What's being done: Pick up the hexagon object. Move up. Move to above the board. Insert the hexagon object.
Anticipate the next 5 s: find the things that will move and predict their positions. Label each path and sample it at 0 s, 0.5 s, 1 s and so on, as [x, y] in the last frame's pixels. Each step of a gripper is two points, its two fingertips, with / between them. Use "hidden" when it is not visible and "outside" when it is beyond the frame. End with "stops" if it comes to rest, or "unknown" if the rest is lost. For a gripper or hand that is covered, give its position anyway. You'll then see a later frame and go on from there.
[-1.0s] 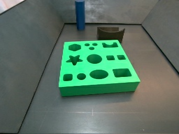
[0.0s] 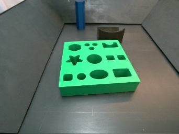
blue hexagonal peg: [81, 15] [81, 15] [81, 15] [80, 15] [79, 15] [78, 15] [77, 10] [76, 6] [76, 2] hidden [77, 0]
gripper: [86, 1]/[71, 2] [86, 8]/[73, 10] [85, 12]/[73, 15] [82, 13]/[76, 14] [81, 13]/[75, 14] [81, 12]/[75, 13] [80, 5]/[74, 6] outside outside outside outside

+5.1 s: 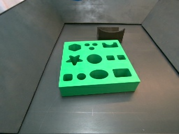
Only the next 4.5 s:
blue hexagonal peg: [77, 0] [77, 1] [78, 2] [81, 3] [81, 5] [81, 7] [80, 13] [77, 20] [75, 26] [70, 29]
gripper: outside outside outside outside outside outside [89, 5]/[77, 5] [83, 16]/[72, 16] [83, 26]/[72, 26] [77, 27]/[67, 27]

